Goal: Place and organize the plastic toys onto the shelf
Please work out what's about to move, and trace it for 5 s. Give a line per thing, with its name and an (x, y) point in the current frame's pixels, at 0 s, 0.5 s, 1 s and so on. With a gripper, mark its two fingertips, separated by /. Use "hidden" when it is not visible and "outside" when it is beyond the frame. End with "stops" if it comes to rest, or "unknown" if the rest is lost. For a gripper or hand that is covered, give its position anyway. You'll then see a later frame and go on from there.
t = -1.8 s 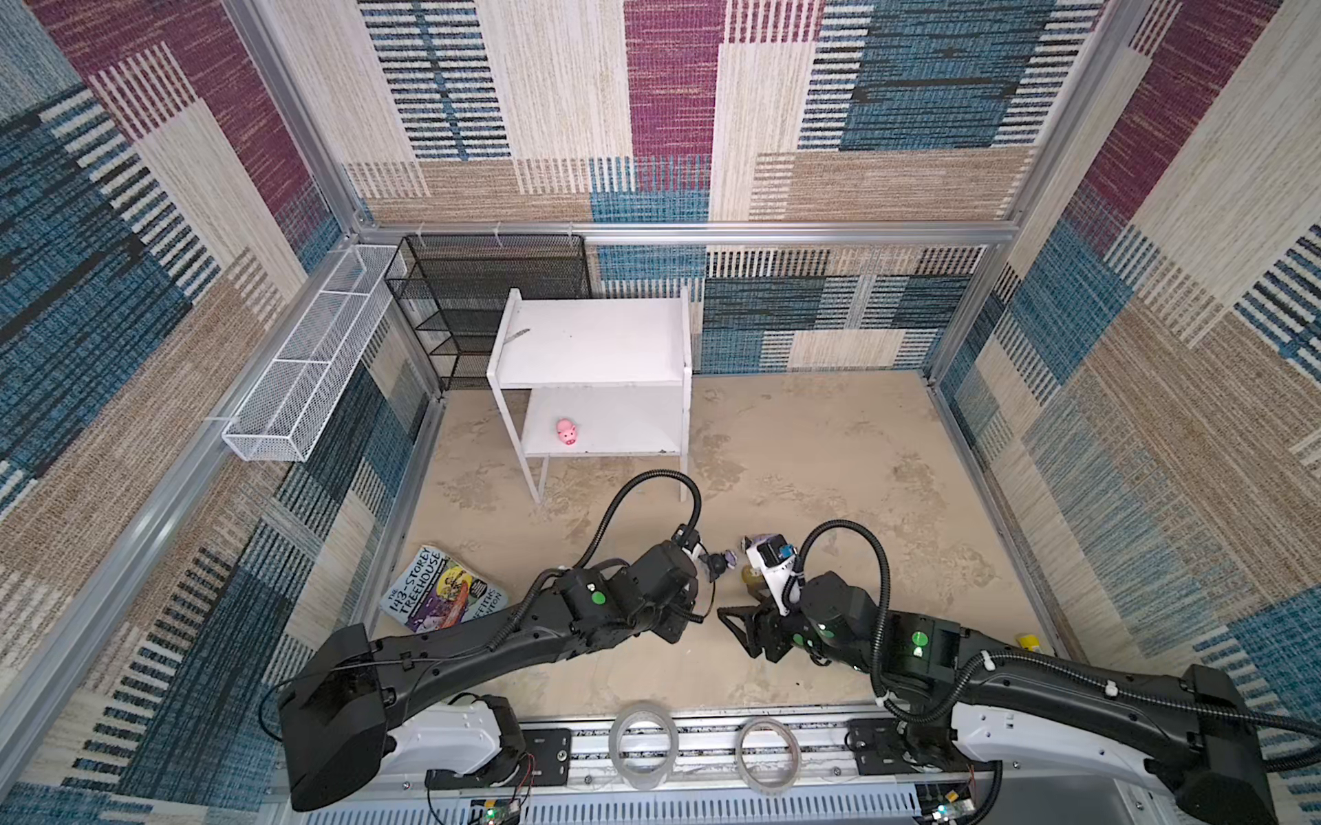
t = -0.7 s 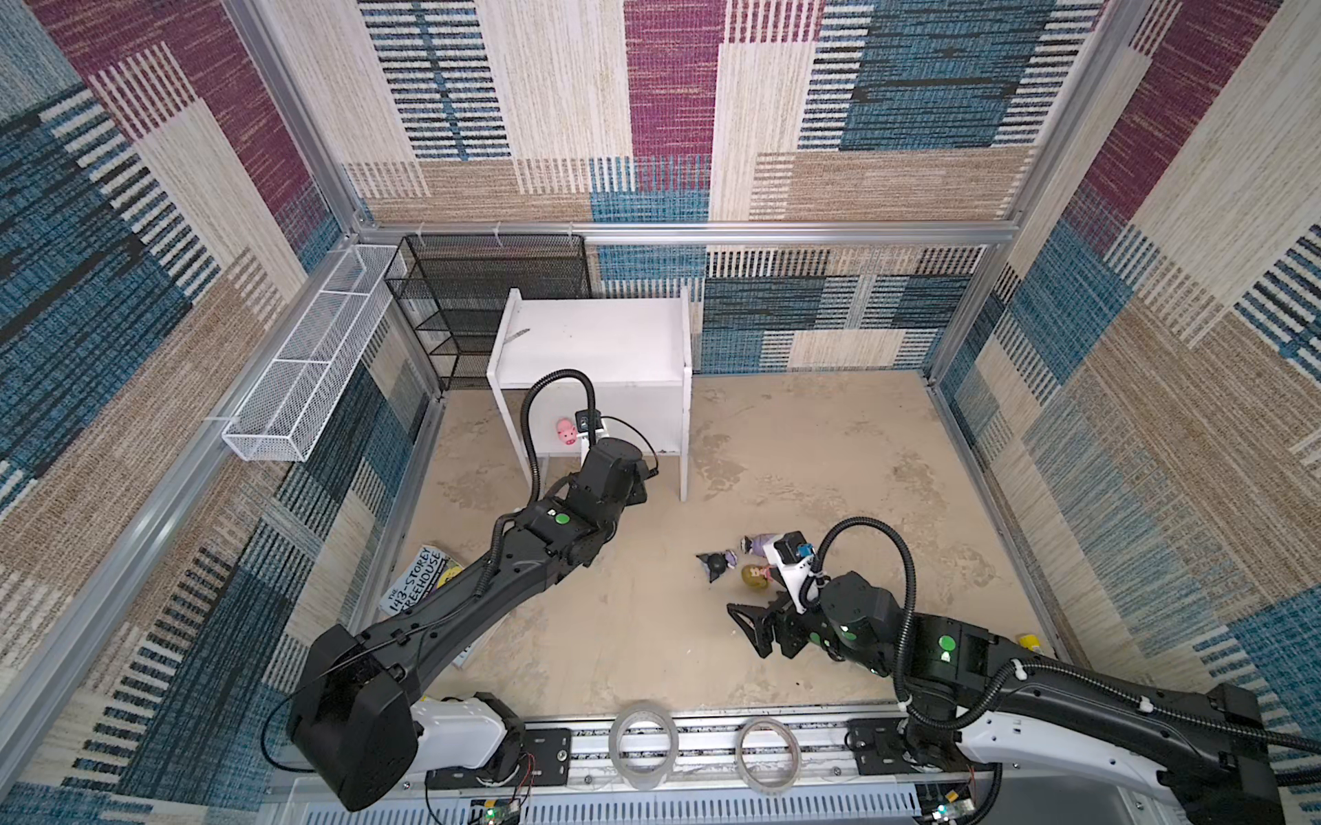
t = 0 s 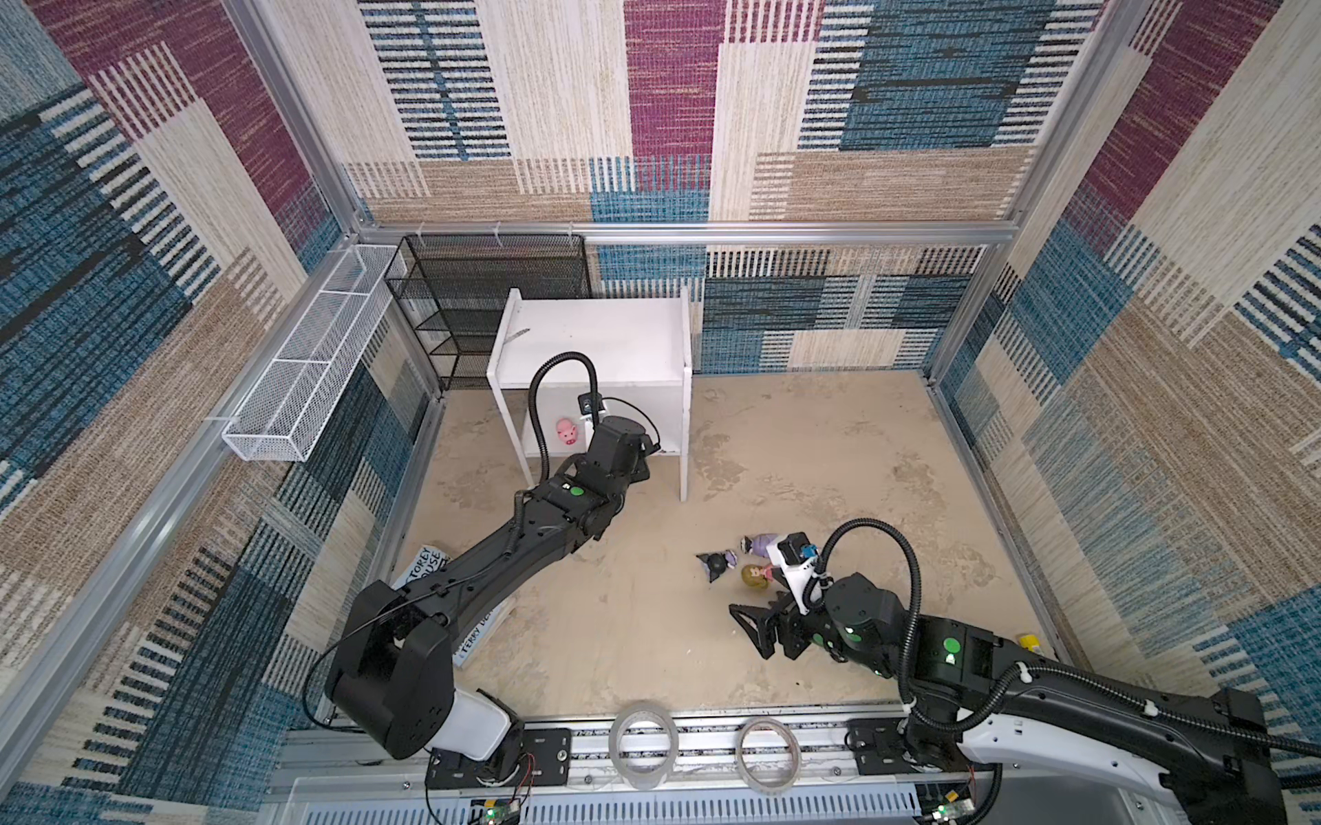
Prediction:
robot's left gripper: (613, 446)/(623, 443) (612, 445)/(623, 442) (606, 447)/(623, 442) (597, 441)/(627, 433) (578, 462)/(604, 457) (606, 452)/(618, 451) (609, 442)/(625, 441) (609, 451)/(626, 450) (607, 446)/(618, 446) (603, 440)/(615, 439) (588, 433)/(621, 432)

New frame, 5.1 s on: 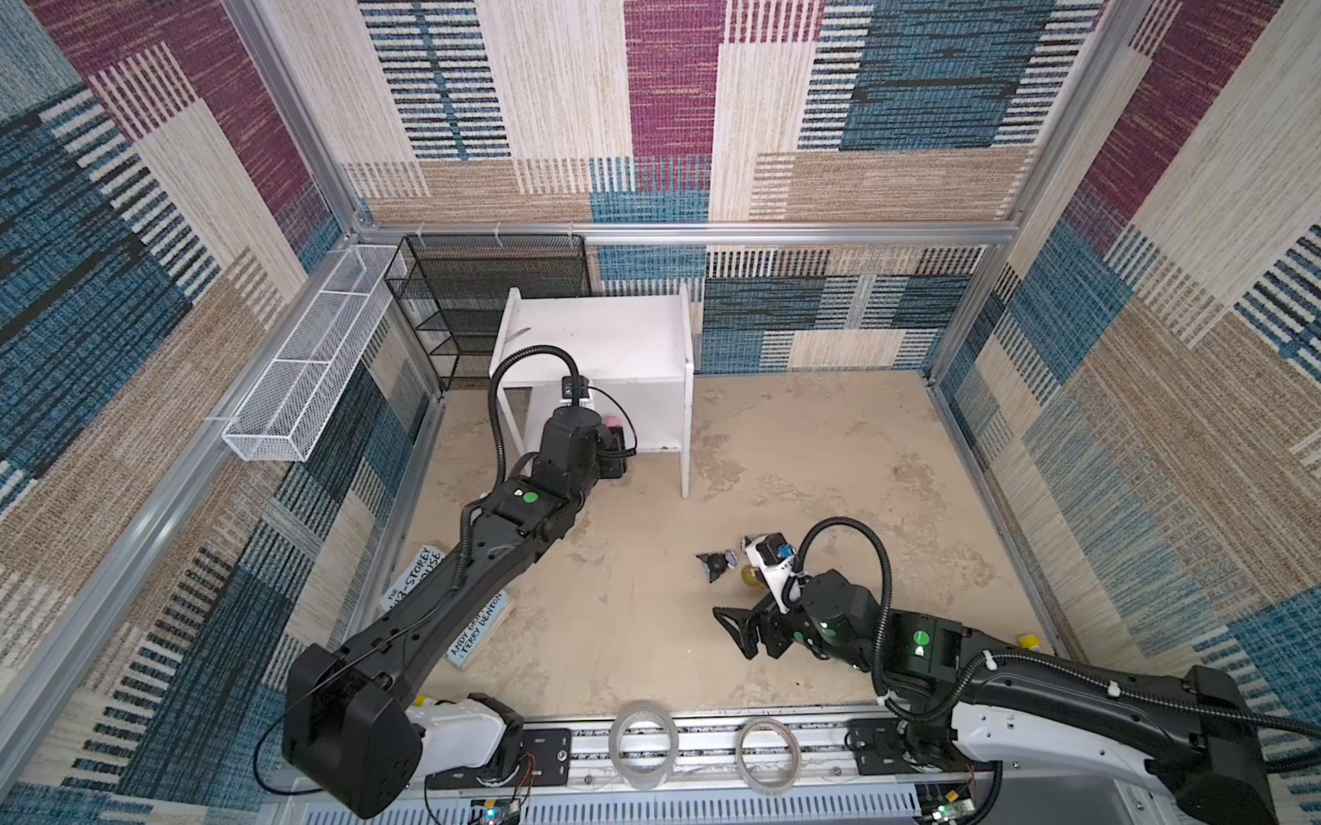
robot's left gripper: (582, 432)/(619, 430) (506, 467)/(563, 460) (467, 521)/(529, 506) (487, 522)/(550, 515) (502, 522)/(563, 520) (497, 530)/(559, 531) stops
robot's right gripper: (715, 612)/(754, 577) (646, 547)/(671, 528) (591, 485)/(620, 470) (598, 448)/(628, 438) (600, 442)/(629, 433) (602, 438)/(625, 432) (599, 438)/(617, 432) (584, 429)/(601, 424) (588, 439)/(613, 431) (622, 444)/(652, 436) (613, 441)/(627, 437)

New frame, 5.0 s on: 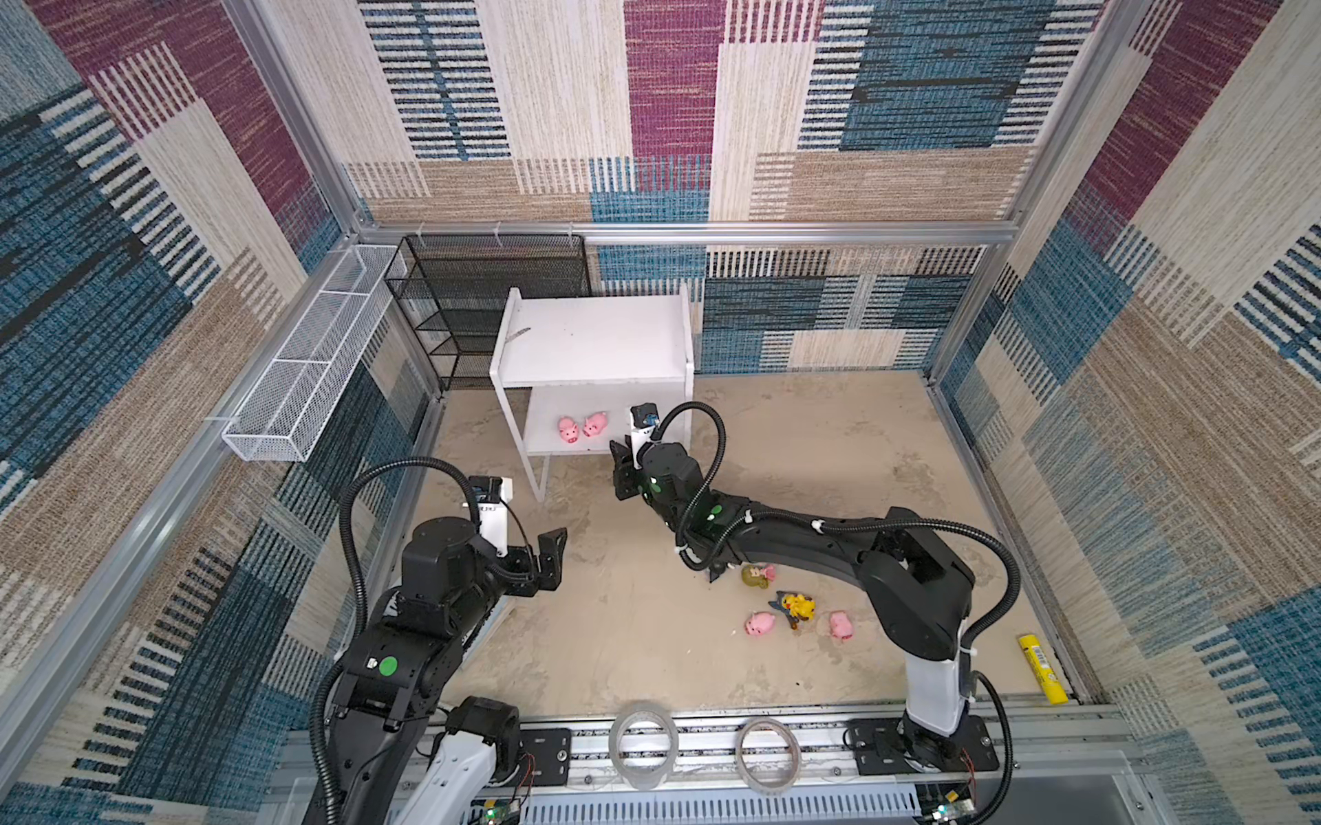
robot's left gripper: (503, 528)/(565, 532) (503, 528)/(564, 532) (503, 529)/(564, 533) (503, 529)/(564, 533) (503, 529)/(564, 533) (504, 529)/(565, 533) (496, 522)/(558, 518) (491, 506)/(552, 497) (518, 490)/(564, 479) (625, 536)/(667, 543) (721, 615)/(749, 652)
robot's right gripper: (613, 441)/(627, 437) (610, 422)/(618, 421) (605, 411)/(614, 411) (613, 407)/(621, 408) (607, 404)/(616, 403) (598, 405)/(607, 403) (610, 418)/(619, 416) (629, 463)/(641, 458) (690, 512)/(709, 500) (757, 564)/(806, 567) (783, 589)/(836, 599)

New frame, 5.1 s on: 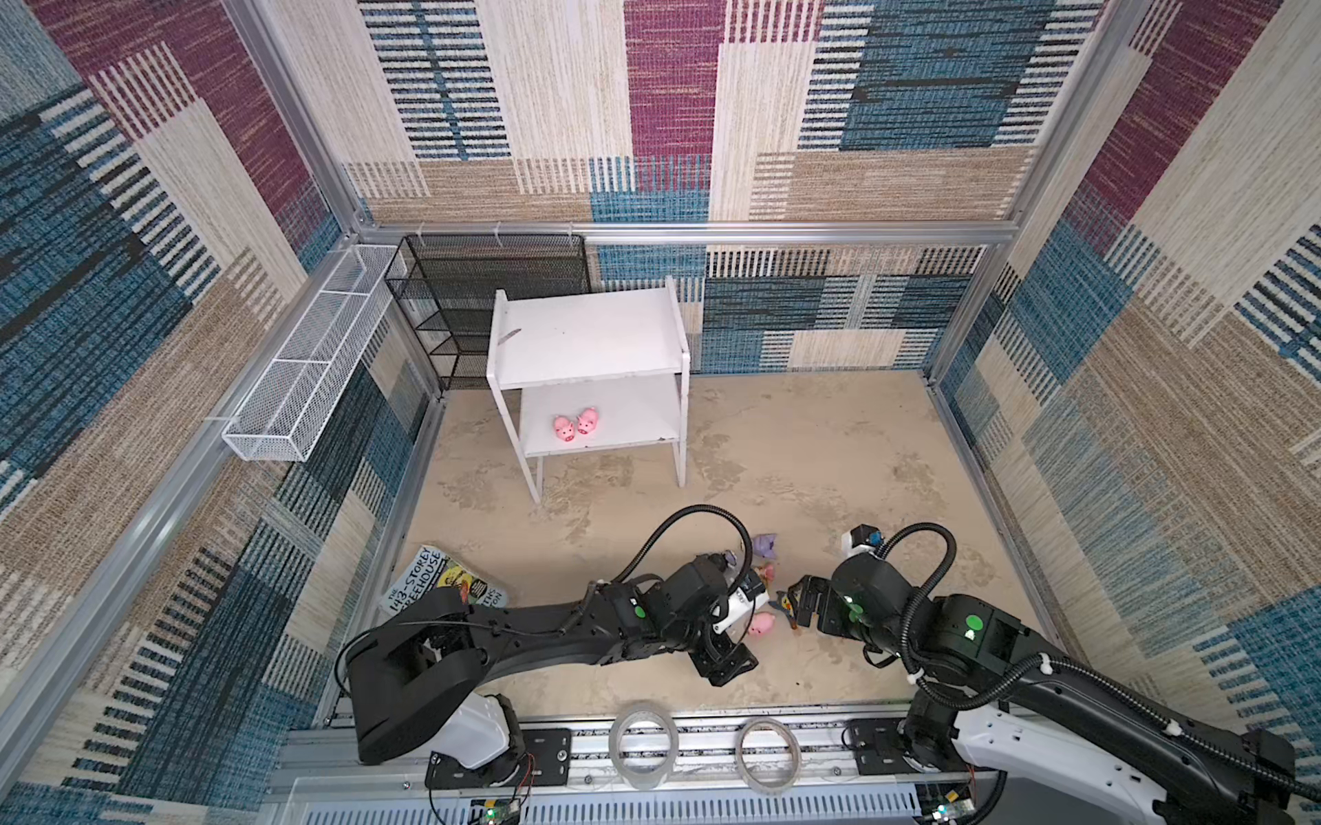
pink toy pig: (760, 623) (760, 623) (765, 623) (764, 621) (765, 621) (769, 621) (755, 610) (692, 516) (669, 527) (670, 535) (667, 581)
robot's left gripper: (730, 624)/(755, 664) (747, 622)/(763, 658) (752, 620)/(765, 651) (754, 617)/(764, 638) (740, 614)/(755, 641) (757, 615)/(769, 637) (748, 617)/(755, 630) (678, 516)/(691, 524) (658, 531)/(671, 540) (667, 536)/(680, 545) (662, 532)/(684, 550)
robot's right gripper: (790, 593)/(844, 605) (802, 595)/(855, 612) (804, 592)/(856, 609) (801, 585)/(853, 599) (790, 566)/(840, 577) (796, 560)/(845, 572) (792, 545)/(842, 551) (763, 534)/(815, 527) (701, 514)/(735, 509) (673, 525)/(692, 523) (675, 528)/(681, 529)

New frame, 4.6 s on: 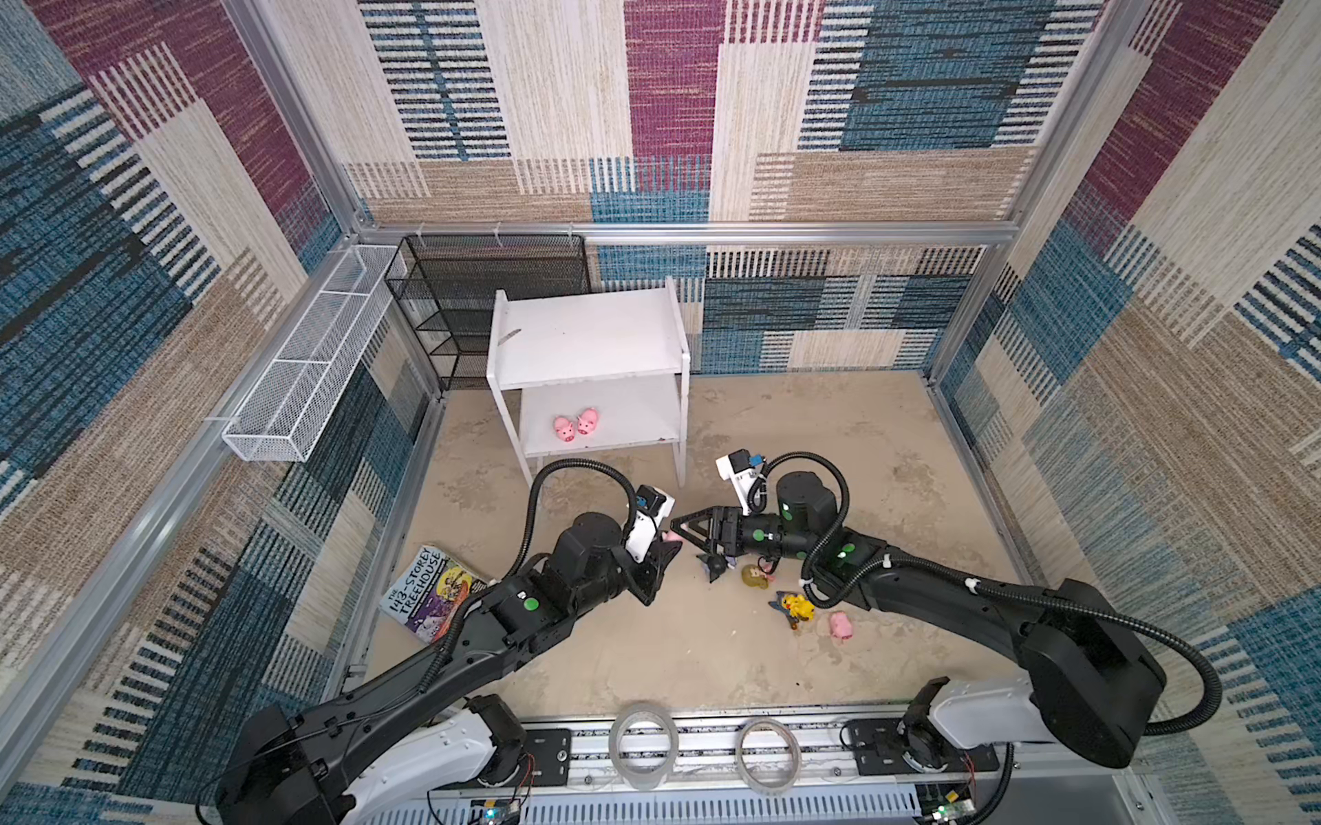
pink toy pig: (671, 536) (667, 588) (663, 639) (663, 639) (663, 639) (659, 639) (653, 630) (654, 639) (649, 641) (638, 646) hidden
robot's left gripper: (667, 535)/(680, 545) (661, 533)/(685, 551) (636, 539)/(665, 557) (576, 557)/(626, 570) (561, 555)/(614, 565) (556, 555)/(610, 563) (555, 556)/(609, 563) (552, 557)/(606, 564) (559, 590)/(614, 597) (583, 634)/(630, 643) (609, 641)/(650, 659)
robot's right gripper: (672, 525)/(688, 524) (677, 530)/(683, 532) (694, 532)/(702, 534) (671, 639)/(694, 617) (666, 654)/(686, 615) (662, 654)/(667, 634) (656, 635)/(661, 628) (658, 607)/(676, 600) (669, 639)/(677, 632) (653, 653)/(660, 645) (684, 600)/(693, 593)

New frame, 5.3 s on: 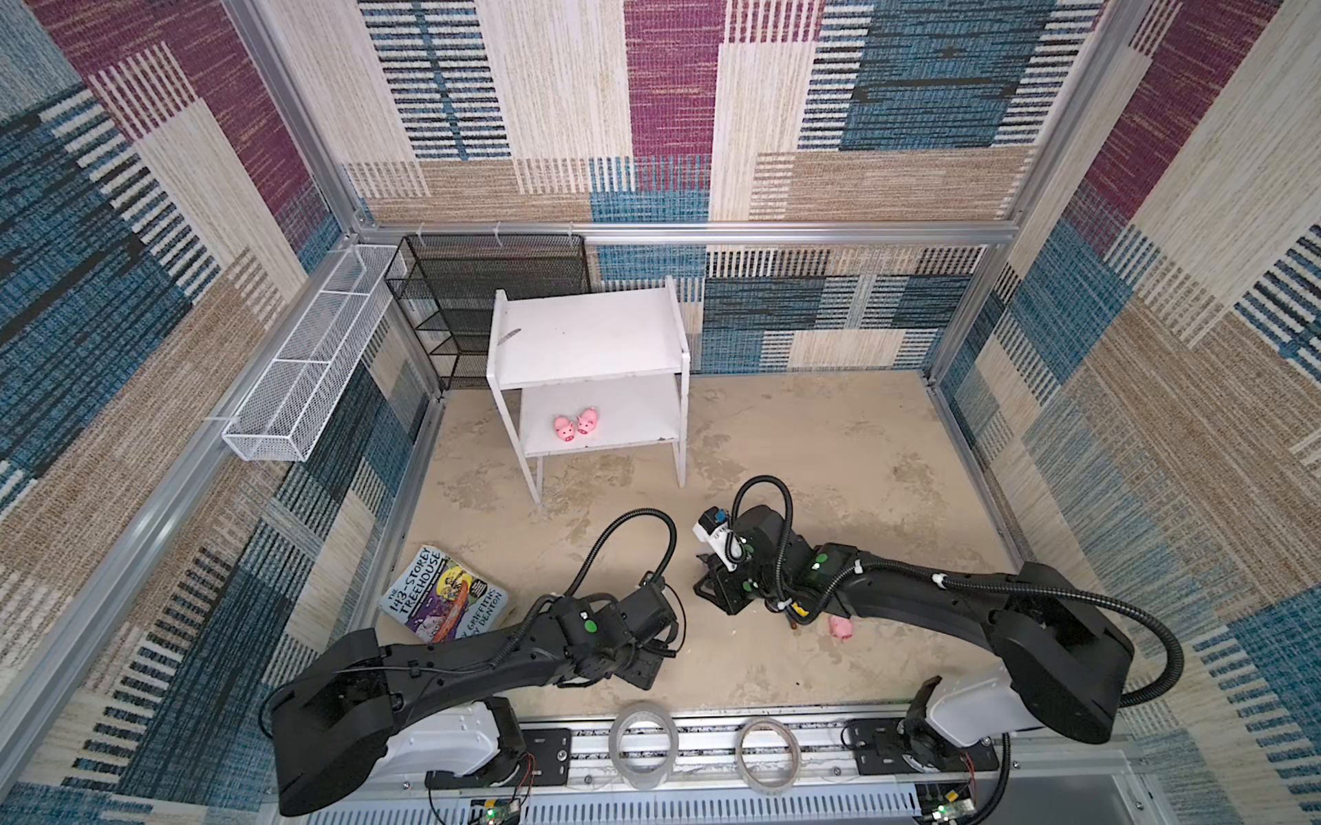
robot's left gripper: (622, 643)/(656, 662) (626, 648)/(656, 665) (620, 654)/(645, 667) (625, 657)/(642, 666) (632, 653)/(640, 658) (637, 643)/(639, 644) (654, 517)/(656, 517) (652, 461)/(654, 461) (632, 452)/(635, 452) (625, 443)/(627, 443) (621, 442)/(623, 442)
robot's right gripper: (695, 590)/(704, 584) (717, 578)/(726, 572) (722, 574)/(731, 568) (722, 574)/(732, 567) (726, 575)/(736, 568) (730, 575)/(739, 568) (739, 579)/(748, 572) stops

